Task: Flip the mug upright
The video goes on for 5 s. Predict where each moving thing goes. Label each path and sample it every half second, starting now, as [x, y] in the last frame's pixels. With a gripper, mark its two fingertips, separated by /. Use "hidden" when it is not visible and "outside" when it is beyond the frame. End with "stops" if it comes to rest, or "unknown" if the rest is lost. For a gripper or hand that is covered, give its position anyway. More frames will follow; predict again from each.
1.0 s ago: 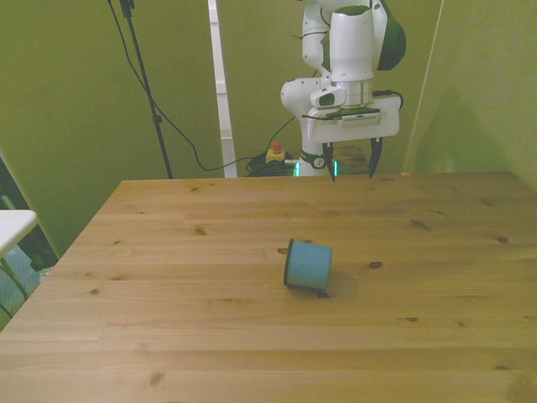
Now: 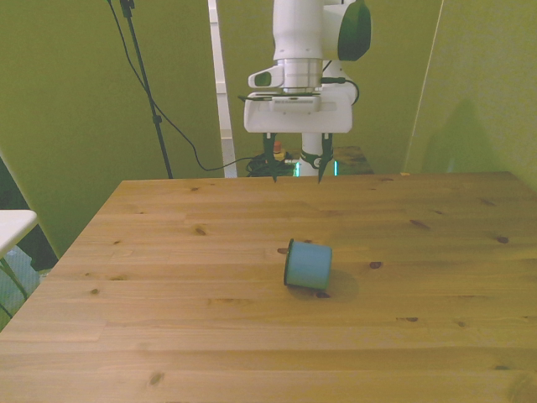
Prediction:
blue enamel mug: [308, 265] [308, 265] [308, 265] [308, 265] [308, 265] [307, 265] [305, 266] [302, 266] [299, 266] [293, 256] [299, 217]
gripper: [276, 177]/[316, 178] [250, 185]/[289, 189] [248, 222]/[289, 219] [265, 250]/[306, 243] [291, 258]/[330, 244] [302, 261]/[337, 243] [305, 261]/[339, 240] [313, 266]/[335, 251] [323, 261]/[327, 258] [315, 247]/[315, 247] [320, 216]/[320, 216]

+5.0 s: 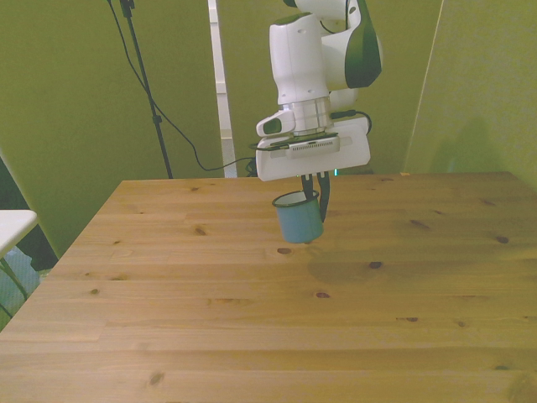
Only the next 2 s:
blue enamel mug: [299, 217] [298, 226] [285, 233] [284, 236] [283, 237]
gripper: [320, 216]/[320, 216] [316, 219]/[316, 219] [305, 227]/[305, 227] [303, 230]/[303, 230] [299, 222]/[308, 221]

